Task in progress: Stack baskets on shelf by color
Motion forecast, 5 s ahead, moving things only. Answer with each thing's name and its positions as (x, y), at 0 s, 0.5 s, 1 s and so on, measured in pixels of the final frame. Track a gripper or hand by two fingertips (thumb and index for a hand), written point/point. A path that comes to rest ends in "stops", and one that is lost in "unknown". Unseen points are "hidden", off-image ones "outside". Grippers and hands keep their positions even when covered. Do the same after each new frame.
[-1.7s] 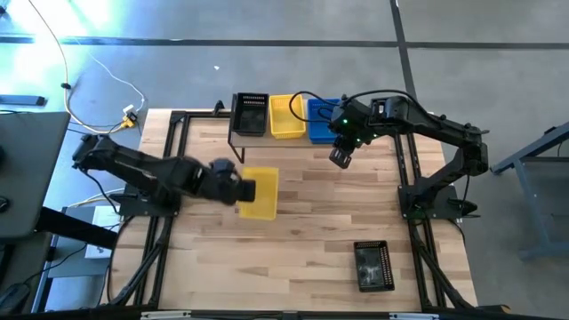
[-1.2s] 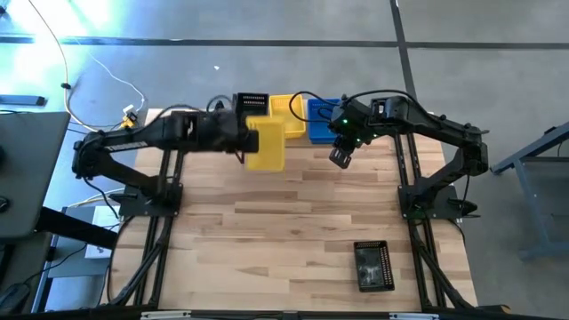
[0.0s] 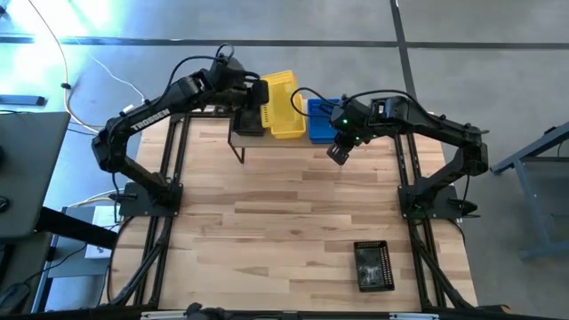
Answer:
yellow plastic basket: (279, 99) (281, 102) (283, 104) (285, 107) (287, 107) (287, 108) (286, 113) stops
robot's left gripper: (267, 102)/(267, 102) (271, 108)/(271, 108) (272, 110)/(272, 110) (270, 109)/(272, 108) (271, 108)/(273, 107) (273, 106)/(275, 106) (270, 106)/(276, 105) (272, 106)/(276, 106) (268, 115)/(271, 118) (260, 143)/(261, 148) (261, 159)/(261, 164)
robot's right gripper: (334, 142)/(337, 138) (335, 142)/(337, 138) (335, 142)/(338, 139) (337, 143)/(340, 139) (338, 143)/(340, 140) (338, 143)/(340, 140) (338, 144)/(341, 140) (338, 146)/(340, 142) (343, 165)/(345, 161) (348, 193)/(351, 190) (359, 226)/(363, 223)

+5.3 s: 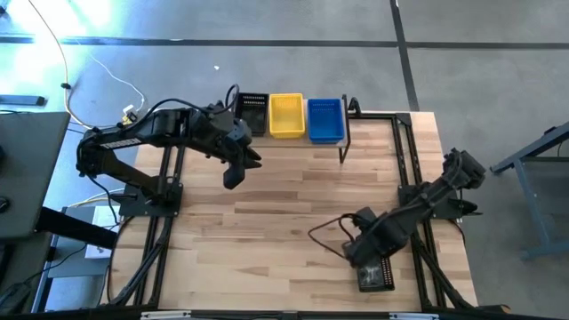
black plastic basket: (373, 266) (373, 266) (373, 266) (371, 265) (355, 255) (326, 225) (303, 182) (294, 162) (287, 150) stops
robot's left gripper: (261, 160)/(261, 166) (261, 160)/(261, 166) (261, 160)/(261, 166) (261, 160)/(261, 166) (259, 161)/(259, 166) (254, 162)/(254, 172) (253, 159)/(254, 171) (260, 162)/(260, 174) (272, 168)/(270, 179) (274, 166)/(272, 175) (273, 174)/(273, 174)
robot's right gripper: (366, 244)/(371, 242) (381, 259)/(386, 258) (388, 263)/(393, 262) (386, 264)/(391, 263) (369, 255)/(369, 255) (337, 222)/(337, 222) (318, 177)/(318, 177) (304, 157)/(304, 157) (300, 149)/(300, 149) stops

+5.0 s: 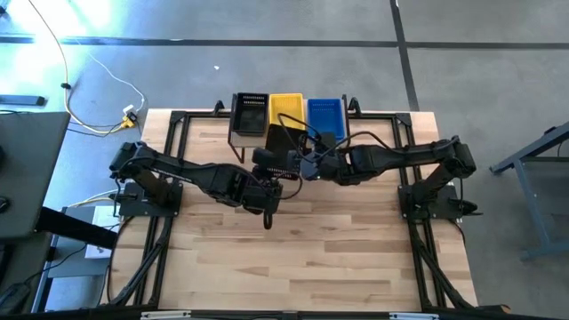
black plastic basket: (285, 152) (274, 134) (262, 116) (252, 106) (250, 106) (251, 108) (251, 110) stops
robot's left gripper: (273, 174)/(273, 174) (267, 173)/(267, 173) (255, 144)/(255, 144) (246, 123)/(246, 123) (239, 121)/(239, 121) (242, 123)/(242, 123) (244, 123)/(244, 124) (245, 121)/(245, 128) (242, 135)/(241, 142) (239, 151)/(239, 158) (225, 168)/(225, 174)
robot's right gripper: (299, 152)/(299, 152) (300, 144)/(307, 144) (303, 136)/(312, 134) (305, 129)/(314, 125) (314, 119)/(323, 115) stops

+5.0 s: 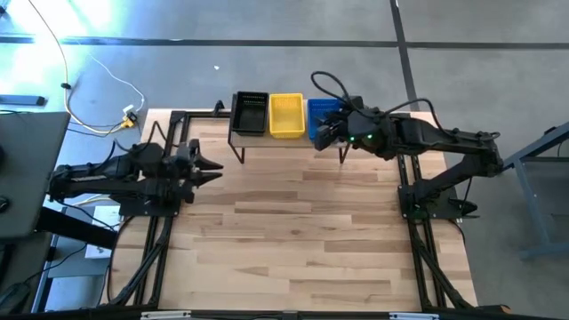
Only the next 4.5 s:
human hand: outside outside outside outside outside outside outside outside (34, 297)/(35, 283) (28, 304)/(20, 296)
robot's right gripper: (313, 118)/(321, 114) (340, 105)/(345, 99) (405, 101)/(407, 92) (396, 135)/(397, 127) (369, 159)/(370, 152) (359, 167)/(361, 161) stops

